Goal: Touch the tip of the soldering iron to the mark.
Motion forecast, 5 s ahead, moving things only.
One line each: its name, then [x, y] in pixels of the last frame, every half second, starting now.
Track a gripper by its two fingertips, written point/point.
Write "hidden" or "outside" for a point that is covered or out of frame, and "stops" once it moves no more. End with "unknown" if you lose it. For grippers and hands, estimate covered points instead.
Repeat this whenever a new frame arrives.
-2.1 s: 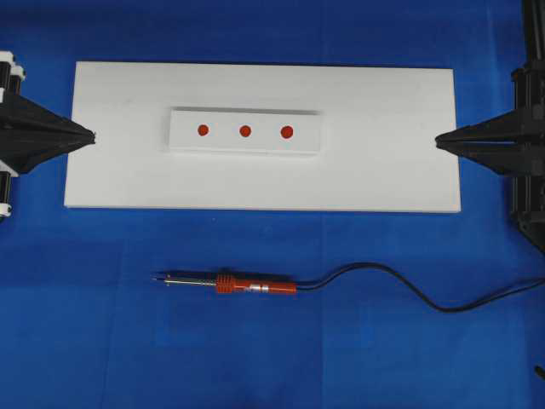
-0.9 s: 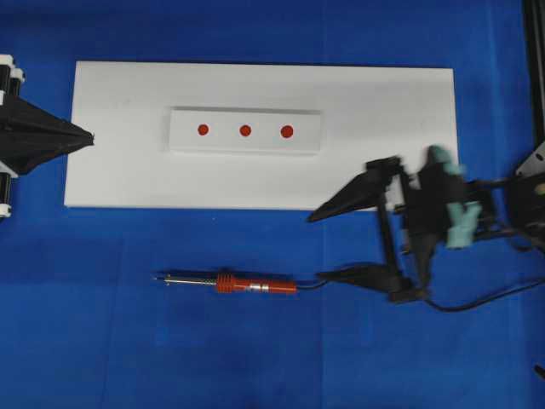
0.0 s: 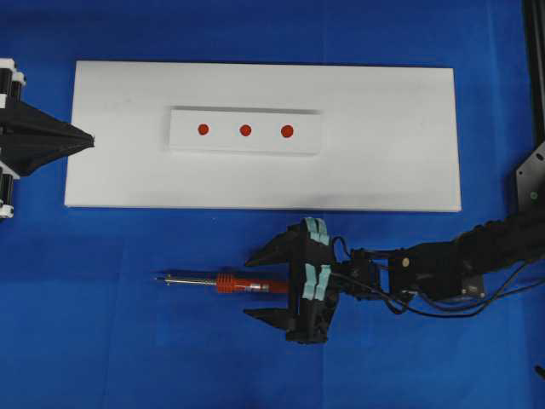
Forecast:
red-handled soldering iron: [232, 285] [232, 285] [235, 286] [253, 277] [256, 234] [271, 138] [275, 102] [287, 104] [289, 106] [289, 110] [279, 125]
robot's right gripper: [246, 316]/[253, 264] [248, 297]/[250, 283] [252, 293]/[253, 286] [275, 282]/[275, 273] [279, 243]/[279, 235] [293, 144]/[294, 136] [298, 108]/[299, 101] [310, 111]/[311, 103] [310, 113]/[311, 106] [310, 115]/[311, 108] [296, 134]/[296, 127]

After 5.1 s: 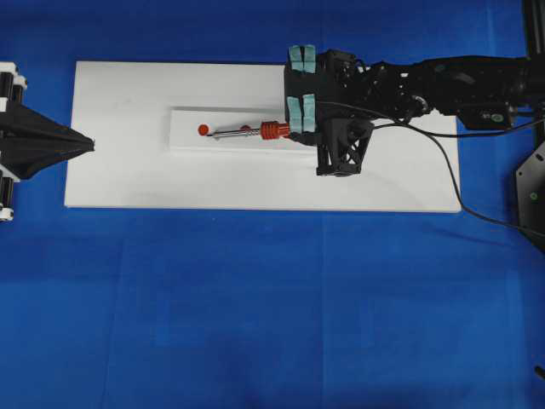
red-handled soldering iron: [275, 130] [275, 128] [275, 128] [275, 128] [276, 128] [275, 112] [291, 109] [311, 110] [321, 111] stops
robot's right gripper: [293, 135]/[294, 128] [294, 133]/[294, 126] [294, 133]/[294, 126] [294, 133]/[294, 126] [294, 134]/[295, 127] [294, 119]/[294, 111] [298, 114]/[299, 106] [333, 117]/[334, 109] [342, 118]/[343, 110] stops

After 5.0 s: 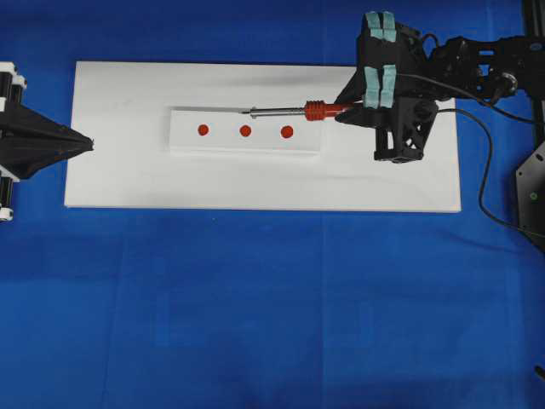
red-handled soldering iron: [321, 111] [317, 121] [316, 126] [318, 127] [318, 127] [318, 123] [318, 114] [319, 106] [341, 107] [363, 108] [376, 109]
robot's right gripper: [342, 118]/[343, 110] [335, 128]/[336, 121] [337, 134]/[338, 127] [337, 134]/[338, 127] [337, 133]/[338, 127] [337, 134]/[338, 127] [336, 122]/[337, 115] [340, 113]/[341, 105] [363, 116]/[363, 109] [397, 117]/[398, 110] [397, 117]/[398, 110]

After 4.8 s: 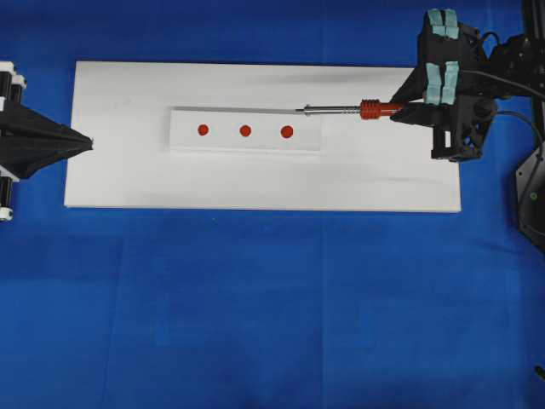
red-handled soldering iron: [376, 109] [376, 109] [376, 109] [371, 117] [364, 125] [362, 129] [362, 129] [363, 121] [364, 111] [364, 124] [363, 171]
robot's right gripper: [398, 117]/[398, 110] [397, 117]/[398, 109] [398, 117]/[398, 110] [389, 125]/[390, 118] [382, 134]/[383, 127] [381, 136]/[382, 130] [381, 136]/[382, 130] [381, 136]/[382, 130] [380, 129]/[381, 122] [386, 113]/[387, 105] [387, 134]/[388, 127]

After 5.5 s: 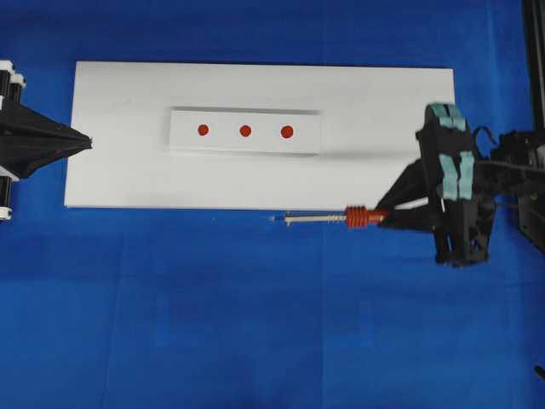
red-handled soldering iron: [363, 216] [342, 246] [249, 261] [240, 265] [242, 275] [243, 284] stops
robot's right gripper: [385, 227]/[385, 219] [365, 252]/[365, 244] [269, 266]/[269, 258] [259, 271]/[259, 263] [258, 289]/[258, 282] [259, 291]/[260, 284] [258, 304]/[261, 275] [261, 318]/[263, 262] [262, 274]/[264, 215] [262, 158]/[275, 102] [354, 146]/[365, 85]

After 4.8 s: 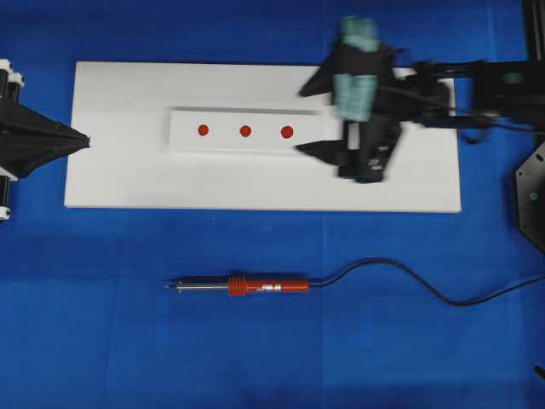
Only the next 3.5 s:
robot's right gripper: [302, 150]/[314, 91] [417, 153]/[426, 90] [447, 162]/[454, 101] [447, 161]/[454, 102] [447, 163]/[453, 104] stops

